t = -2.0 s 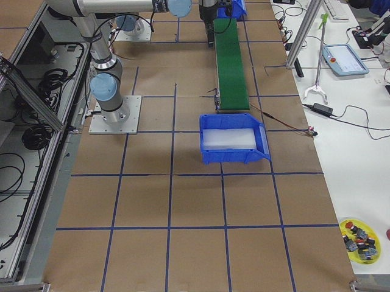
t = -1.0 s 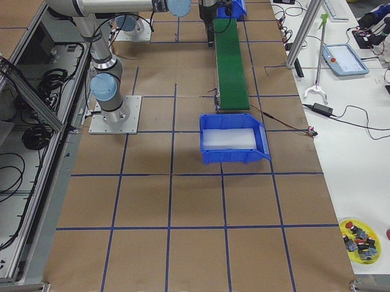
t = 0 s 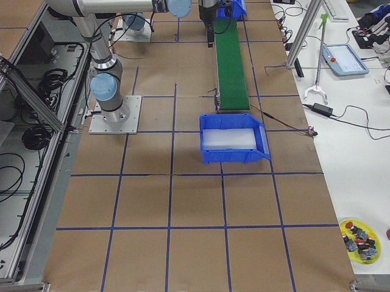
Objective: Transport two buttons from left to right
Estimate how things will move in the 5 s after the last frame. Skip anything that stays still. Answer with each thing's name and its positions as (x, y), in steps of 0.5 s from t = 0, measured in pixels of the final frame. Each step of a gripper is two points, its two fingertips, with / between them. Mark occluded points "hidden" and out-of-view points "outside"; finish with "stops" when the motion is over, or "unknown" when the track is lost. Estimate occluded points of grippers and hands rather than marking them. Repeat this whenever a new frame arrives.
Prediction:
robot's left gripper: outside outside outside outside (211, 3)/(212, 8) (210, 5)/(211, 11) (211, 7)/(211, 10) (213, 2)/(213, 5) outside outside outside

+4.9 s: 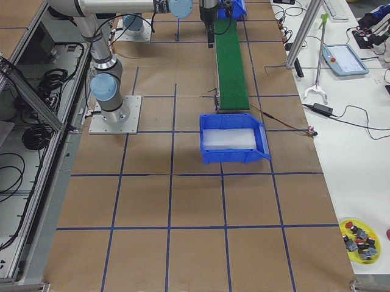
yellow-capped push button: hidden hidden (225, 26) (225, 29) (226, 31) (226, 34) (227, 36) (227, 38) (227, 40) (227, 42) (228, 45)
robot's left gripper: outside (224, 9)/(225, 12) (224, 24)/(225, 27) (224, 21)/(227, 27) (228, 6)/(231, 13) outside outside outside outside (224, 3)/(225, 9) (224, 6)/(224, 11)

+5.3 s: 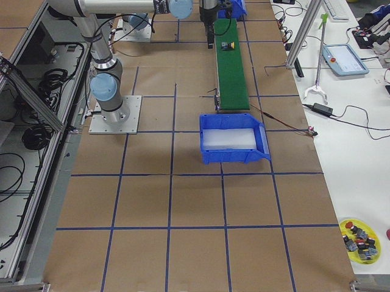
yellow-capped push button: (228, 46) (228, 49) (228, 51) (229, 53) (229, 55) (229, 58) (229, 60) (230, 62) (230, 65) (230, 67) (230, 70)
robot's left gripper: (224, 7)/(224, 11) (225, 1)/(226, 4) outside outside outside (226, 10)/(228, 13) (224, 21)/(226, 24) (223, 21)/(226, 26) (224, 14)/(228, 21) (219, 0)/(223, 7) outside/(214, 2)
robot's right gripper: (209, 36)/(210, 48) (209, 36)/(210, 48) (208, 36)/(210, 48) (208, 37)/(210, 49) (208, 37)/(210, 49) (208, 37)/(210, 49) (209, 37)/(210, 49) (211, 39)/(212, 51) (212, 40)/(213, 52) (213, 40)/(215, 52) (220, 46)/(222, 58)

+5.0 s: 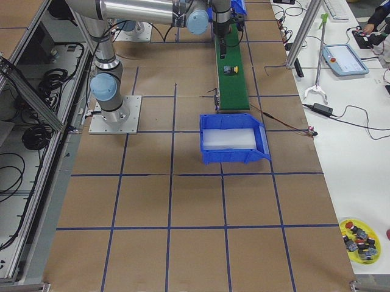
yellow-capped push button: (230, 70) (231, 73) (231, 76) (231, 79) (233, 79) (235, 80) (236, 93) (236, 106) (235, 118) (227, 127) (221, 135)
robot's right gripper: (220, 47)/(222, 59) (230, 59)/(232, 70) (235, 66)/(237, 77) (232, 73)/(234, 84) (232, 78)/(233, 87) (236, 77)/(237, 82) (251, 76)/(251, 82) (253, 100)/(255, 107) (234, 117)/(236, 124) (225, 128)/(227, 135) (221, 133)/(222, 140)

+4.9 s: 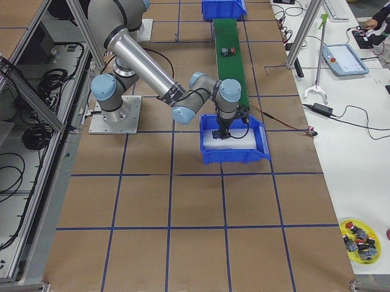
red-capped push button: (228, 52) (228, 54) (228, 57) (229, 59) (229, 61) hidden hidden (230, 70) (231, 73) (231, 76) (231, 79)
robot's right gripper: (221, 132)/(223, 139) (220, 136)/(221, 142) (219, 138)/(221, 144) (221, 133)/(224, 147) (232, 123)/(236, 138) (249, 88)/(253, 102) (245, 58)/(248, 70) (231, 54)/(233, 66) (228, 61)/(230, 73) (230, 68)/(232, 79) (231, 73)/(233, 85)

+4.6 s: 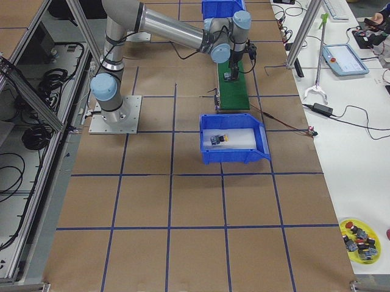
red-capped push button: (231, 77) (231, 80) (233, 81) (237, 81) (240, 81) (254, 100) (257, 118) (251, 133) (247, 136) (243, 140) (243, 140)
robot's right gripper: (231, 69)/(232, 81) (231, 74)/(233, 86) (229, 78)/(231, 89) (230, 81)/(232, 86) (238, 80)/(239, 85) (257, 93)/(259, 99) (255, 123)/(258, 130) (248, 131)/(250, 138) (242, 135)/(244, 142) (241, 137)/(242, 144) (241, 133)/(244, 147)

